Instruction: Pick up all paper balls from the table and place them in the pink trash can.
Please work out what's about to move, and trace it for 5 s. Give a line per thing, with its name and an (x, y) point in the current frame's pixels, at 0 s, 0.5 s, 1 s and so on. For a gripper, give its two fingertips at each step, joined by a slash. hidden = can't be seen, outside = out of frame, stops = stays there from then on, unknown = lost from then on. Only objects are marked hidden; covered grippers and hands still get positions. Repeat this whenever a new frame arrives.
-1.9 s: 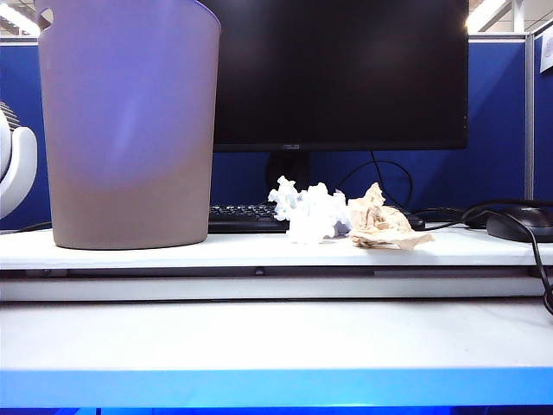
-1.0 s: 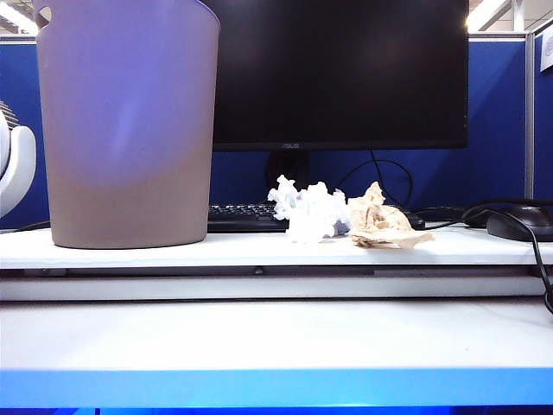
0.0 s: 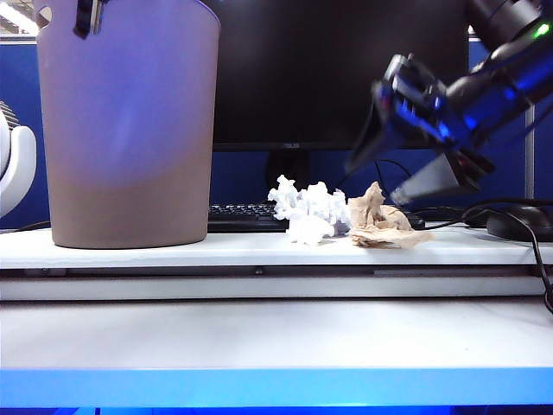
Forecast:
brown paper ball: (385, 220) (382, 217) (305, 65) hidden hidden hidden hidden hidden hidden hidden hidden
small white paper ball: (309, 228) (309, 228) (309, 228) (309, 228) (309, 228) (309, 228) (309, 228) (309, 228) (339, 129) hidden hidden
robot's left gripper: outside outside (208, 13)/(210, 8) outside outside (295, 120)/(361, 75) (285, 231)/(353, 224) (285, 236)/(327, 233) (334, 148)/(338, 147) outside outside
robot's right gripper: (345, 169)/(393, 198) (354, 223)/(390, 237) (303, 74)/(304, 75) outside outside outside outside outside outside outside outside

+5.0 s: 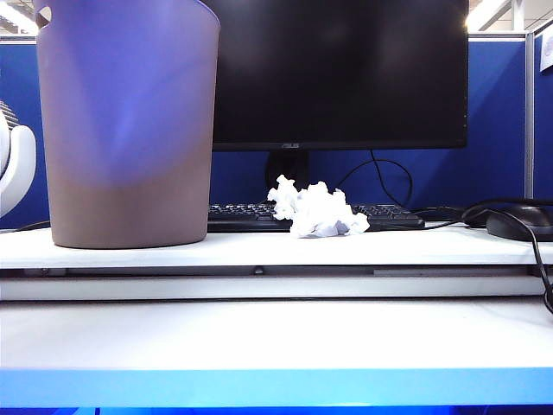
white paper ball: (317, 207) (317, 207) (309, 207) (303, 177) (280, 9) hidden hidden hidden hidden hidden hidden
large white paper ball: (334, 217) (334, 217) (334, 218) (314, 215) (292, 215) stops
oblong white paper ball: (284, 198) (284, 198) (284, 198) (284, 198) (284, 198) (284, 198) (284, 198) (284, 198) (285, 198) (297, 193) (288, 203)
pink trash can: (129, 119) (129, 119) (129, 119) (129, 119) (129, 119) (129, 119) (129, 119) (129, 119) (121, 119) (116, 119) (114, 119)
robot's left gripper: outside outside outside outside outside outside (251, 37)/(275, 8) (293, 164)/(348, 160) (264, 191)/(317, 197) (297, 216)/(298, 216) (284, 190)/(327, 190)
robot's right gripper: outside (330, 147)/(367, 168) (290, 199)/(330, 206) (315, 219)/(316, 219) outside outside outside outside outside outside outside

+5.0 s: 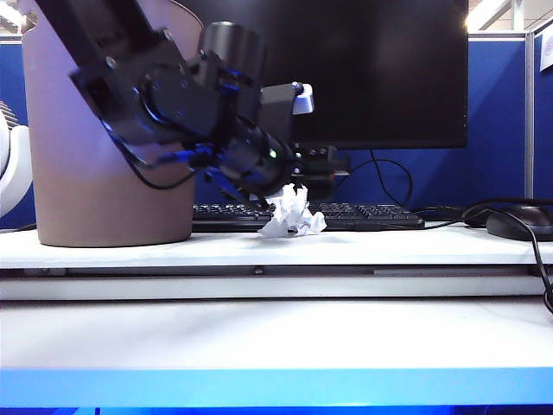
large white paper ball: (294, 215) (297, 219) (326, 218) (332, 218) (333, 218) (334, 197) (361, 90) hidden hidden hidden hidden
oblong white paper ball: (287, 204) hidden (274, 219) (274, 219) (274, 219) (274, 219) (274, 219) (274, 219) (275, 219) (279, 219) (279, 209)
robot's left gripper: (285, 189)/(329, 190) (303, 216)/(304, 216) (336, 47)/(339, 46) (291, 15)/(323, 9) (291, 198)/(346, 204) (313, 223)/(329, 224) (351, 78)/(354, 77) outside outside (111, 20)/(129, 26) (108, 18)/(127, 23)
robot's right gripper: outside outside (426, 8)/(473, 15) (421, 81)/(467, 82) (438, 54)/(486, 52) (444, 49)/(493, 47) (462, 56)/(511, 47) (338, 151)/(376, 156) (254, 193)/(291, 191) (242, 210)/(279, 209) (251, 212)/(252, 212)

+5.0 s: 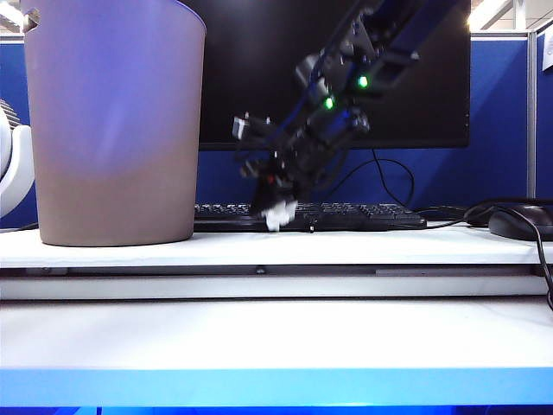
oblong white paper ball: (279, 214) (283, 46) hidden hidden hidden hidden hidden hidden hidden hidden hidden
robot's left gripper: (108, 18)/(127, 24) outside outside outside outside outside outside outside outside stops
robot's right gripper: (251, 213)/(252, 213) (250, 29)/(250, 30) outside outside outside outside outside outside (462, 62)/(463, 63) (461, 87)/(462, 88) (461, 87)/(462, 88)

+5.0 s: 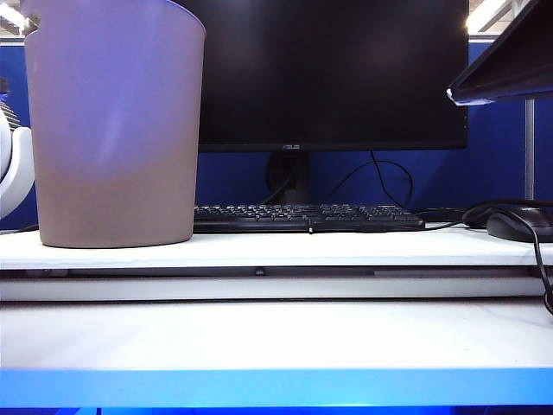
robot's right gripper: (461, 87)/(462, 88) (461, 87)/(462, 88) (461, 87)/(462, 88) (461, 87)/(462, 88) (461, 87)/(462, 88) (461, 87)/(462, 88) (462, 87)/(462, 87) (497, 78)/(498, 78) outside outside outside

